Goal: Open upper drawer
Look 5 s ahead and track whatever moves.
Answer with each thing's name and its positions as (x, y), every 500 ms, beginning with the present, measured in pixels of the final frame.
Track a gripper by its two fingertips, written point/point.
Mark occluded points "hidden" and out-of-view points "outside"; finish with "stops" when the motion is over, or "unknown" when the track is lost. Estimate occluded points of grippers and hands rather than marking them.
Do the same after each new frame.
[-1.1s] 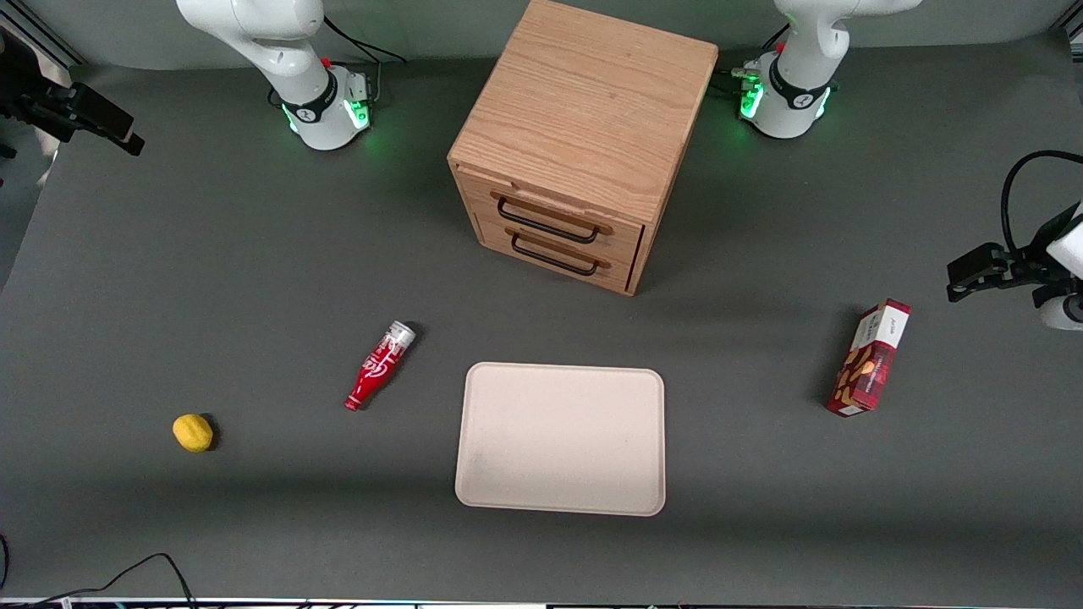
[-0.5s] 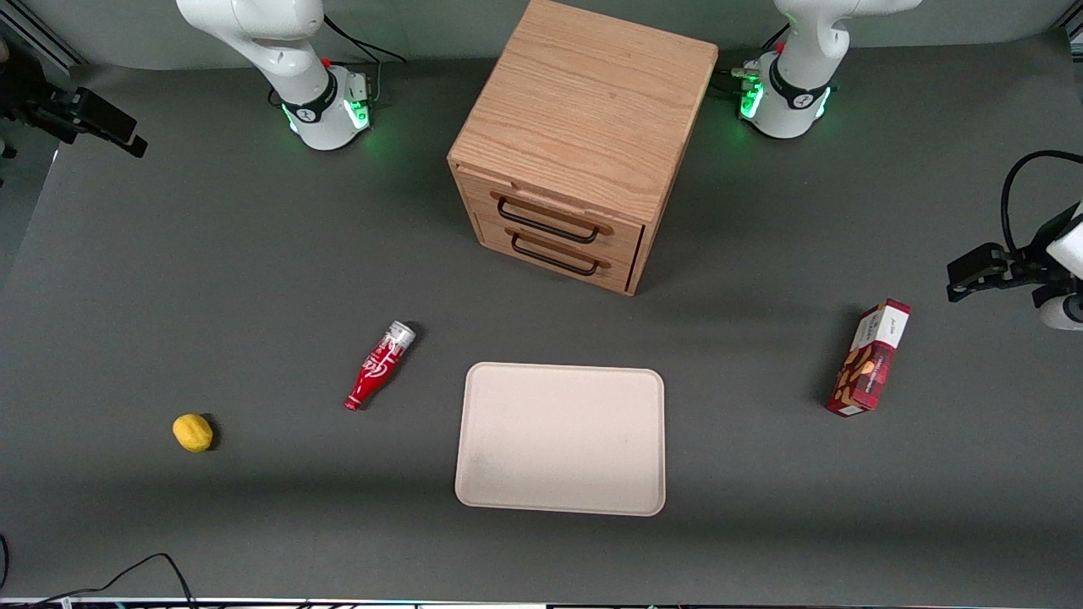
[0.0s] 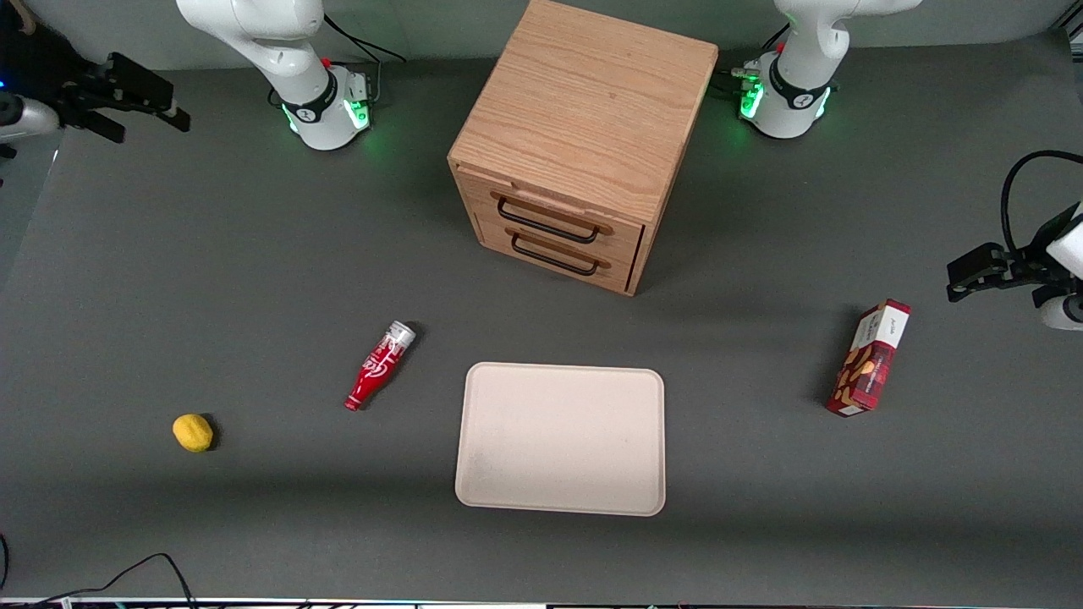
wooden upper drawer with black handle: (579, 140) (579, 140) (579, 140) (579, 140) (579, 140) (579, 140) (578, 142) (574, 150) (564, 174) (553, 202) (544, 220)
gripper: (125, 136)/(186, 127) (290, 165)/(335, 122) (422, 220)/(460, 172) (479, 248)/(514, 204) (500, 243)/(534, 200) (501, 247)/(534, 206) (498, 260)/(532, 221) (504, 270)/(539, 231) (504, 299)/(541, 261) (491, 326)/(529, 290) (474, 346)/(514, 312)

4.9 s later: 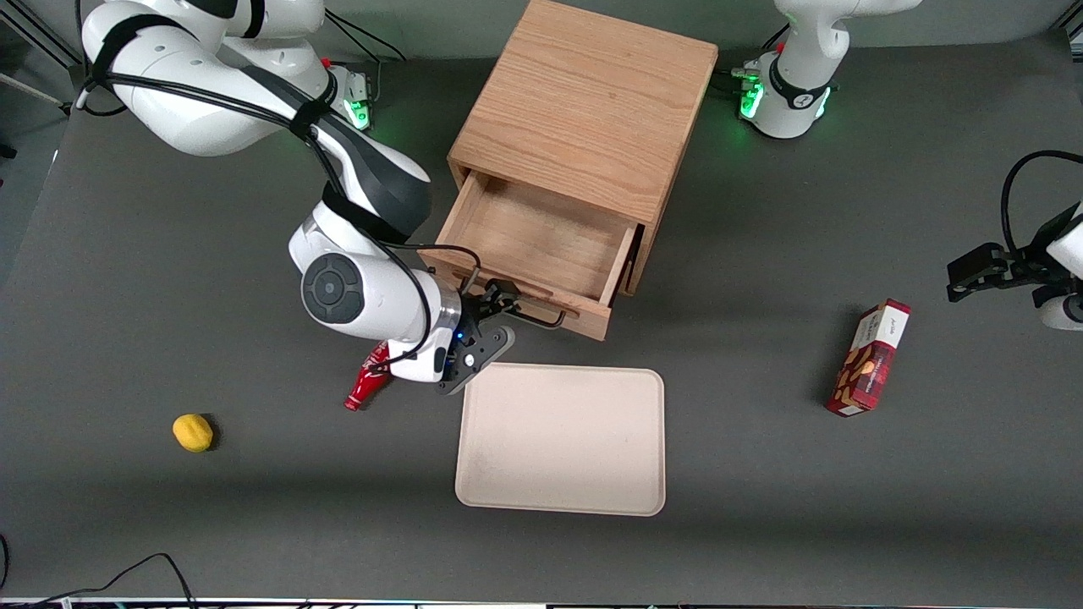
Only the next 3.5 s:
wooden upper drawer with black handle: (545, 218) (541, 231) (529, 257) (521, 276) stops
gripper: (476, 343)/(516, 308) (469, 355)/(509, 321) (453, 381)/(493, 348) (433, 400)/(475, 367) (429, 396)/(472, 358) (264, 306)/(332, 267) (111, 188)/(190, 179) (110, 156)/(177, 161)

